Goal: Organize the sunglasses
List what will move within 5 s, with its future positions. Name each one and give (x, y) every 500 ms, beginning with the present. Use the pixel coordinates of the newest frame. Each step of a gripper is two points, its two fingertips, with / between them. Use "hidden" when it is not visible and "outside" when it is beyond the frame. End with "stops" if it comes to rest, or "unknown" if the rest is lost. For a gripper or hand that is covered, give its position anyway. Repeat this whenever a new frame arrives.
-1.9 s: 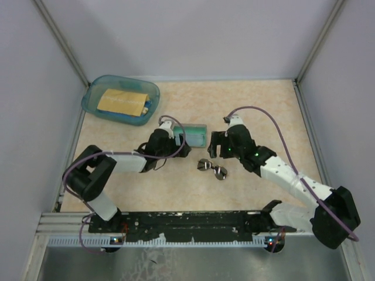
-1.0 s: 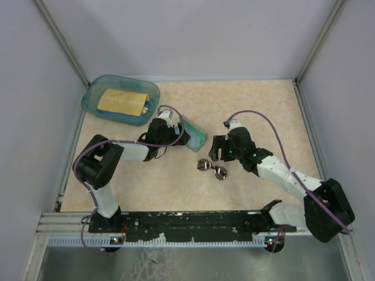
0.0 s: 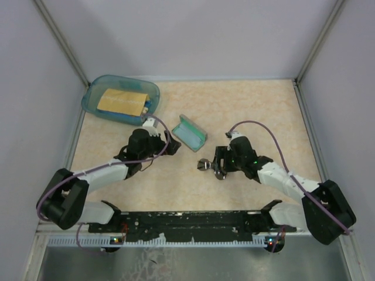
robot's right gripper: (211, 166)/(224, 165) (206, 172)/(219, 171) (210, 166)/(220, 165) (208, 164)/(214, 164) (209, 165)/(213, 164) stops

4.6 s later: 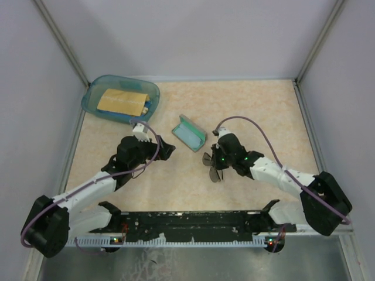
aviator sunglasses: (212, 167) (212, 167) (216, 165) (220, 162) (218, 158) (209, 152) hidden hidden hidden (188, 135) (190, 134)
robot's left gripper: (159, 145)/(174, 147) (158, 146)/(173, 147) (157, 145)/(172, 147) (152, 144)/(168, 145) (150, 145)/(166, 146) (145, 145)/(161, 145) (142, 147)/(159, 147) stops
robot's right gripper: (210, 163)/(211, 163) (209, 163)/(209, 163) (213, 160)/(213, 160) (218, 157)/(218, 157) (221, 156)/(221, 156) (209, 151)/(209, 151) (202, 147)/(203, 147) (194, 142)/(194, 142) (188, 134)/(188, 134) (186, 134)/(186, 133) (186, 130)/(186, 130)

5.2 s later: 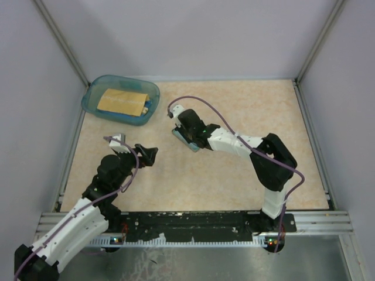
robot's left gripper: (140, 148)/(156, 148) (140, 148)/(156, 147) (139, 148)/(156, 147) (139, 148)/(155, 147) (138, 147)/(154, 146) (138, 147)/(154, 146) (137, 147)/(154, 146) (137, 147)/(153, 146) (137, 147)/(153, 146) (141, 149)/(158, 148) (155, 146)/(171, 145)
robot's right gripper: (187, 133)/(187, 133) (186, 135)/(187, 135) (185, 135)/(185, 135) (183, 134)/(183, 134) (183, 135)/(183, 135) (183, 136)/(183, 136) (183, 136)/(184, 135) (184, 135)/(185, 134) (184, 134)/(188, 131) (183, 125)/(196, 117) (201, 116)/(220, 111)

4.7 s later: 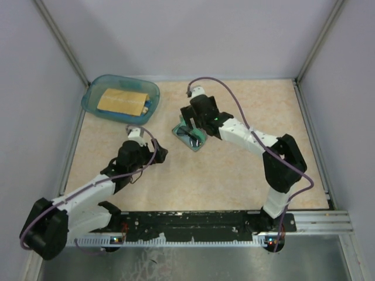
robot's left gripper: (150, 152)/(166, 151) (158, 143)/(175, 143) (161, 142)/(178, 143) (162, 141)/(179, 141) stops
robot's right gripper: (191, 122)/(209, 115) (201, 118)/(220, 114) (200, 120)/(219, 114) (198, 121)/(217, 115) (197, 121)/(215, 115) (195, 122)/(213, 116) (193, 123)/(212, 117) (191, 125)/(210, 119) (189, 128)/(208, 122) (189, 129)/(207, 123) (187, 134)/(205, 128)

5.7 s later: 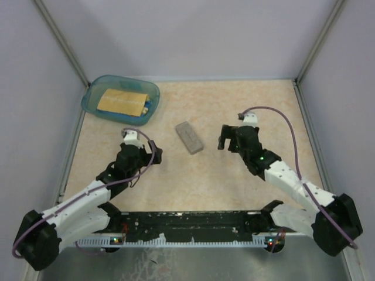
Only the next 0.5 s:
robot's left gripper: (143, 151)/(161, 150) (134, 157)/(151, 154)
robot's right gripper: (220, 137)/(241, 139) (237, 146)/(257, 150)

